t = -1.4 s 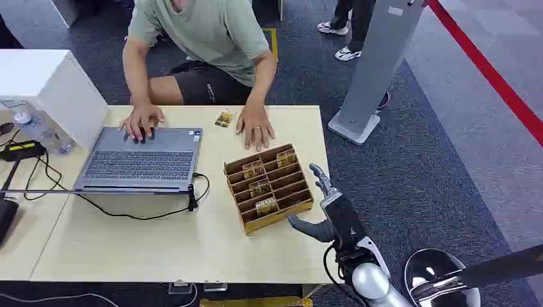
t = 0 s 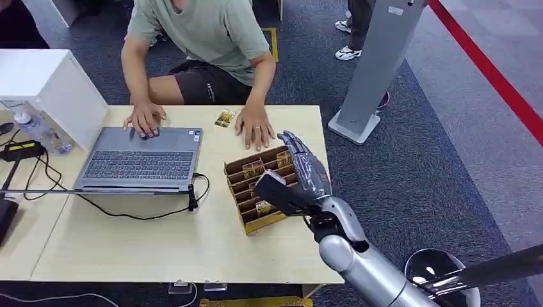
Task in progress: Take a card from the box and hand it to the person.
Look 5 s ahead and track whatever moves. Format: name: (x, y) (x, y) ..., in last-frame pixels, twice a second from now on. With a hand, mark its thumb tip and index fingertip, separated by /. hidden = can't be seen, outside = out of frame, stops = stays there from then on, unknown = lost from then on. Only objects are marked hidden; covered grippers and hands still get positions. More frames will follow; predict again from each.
robot hand: (268, 174)/(278, 135) (273, 166)/(279, 138) (277, 159)/(279, 141) (282, 158)/(281, 141) (284, 160)/(283, 141) (283, 161)/(283, 143) (282, 162)/(282, 145) (282, 163)/(281, 146) (281, 163)/(280, 147) (282, 164)/(281, 148) (284, 167)/(284, 150)

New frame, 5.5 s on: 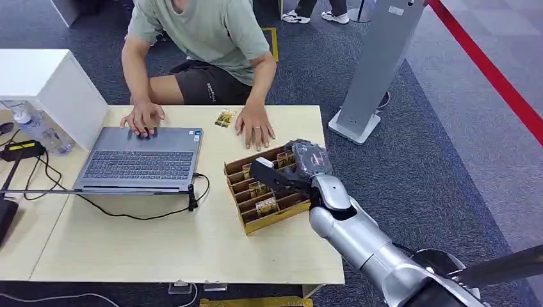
gold printed card: (287, 159) (287, 159) (288, 161) (290, 163) (289, 163) (287, 158) (282, 134) (285, 112) (271, 110) (239, 111) (226, 117)
robot hand: (286, 168)/(285, 150) (287, 168)/(286, 151) (288, 167)/(287, 155) (290, 166)/(289, 159) (290, 163)/(289, 158) (288, 159)/(287, 153) (285, 136)/(285, 130) (289, 114)/(289, 108) (278, 116)/(279, 103) (270, 132)/(276, 85) (267, 154)/(286, 102)
human hand on the right: (237, 133)/(248, 148) (237, 133)/(248, 148) (237, 133)/(248, 148) (237, 133)/(248, 148) (239, 131)/(250, 144) (251, 121)/(261, 127) (258, 111)/(272, 112) (265, 110)/(279, 108) (257, 111)/(271, 106) (228, 109)/(237, 112) (217, 119)/(224, 121)

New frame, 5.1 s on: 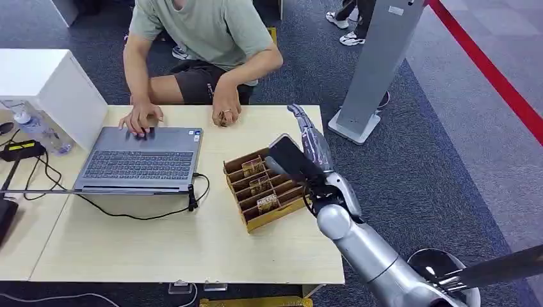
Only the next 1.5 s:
robot hand: (266, 159)/(288, 107) (283, 198)/(306, 144) (290, 215)/(312, 163) (294, 220)/(316, 170)
human hand on the right: (216, 121)/(222, 123) (220, 131)/(227, 128) (249, 131)/(259, 135) (247, 131)/(255, 136)

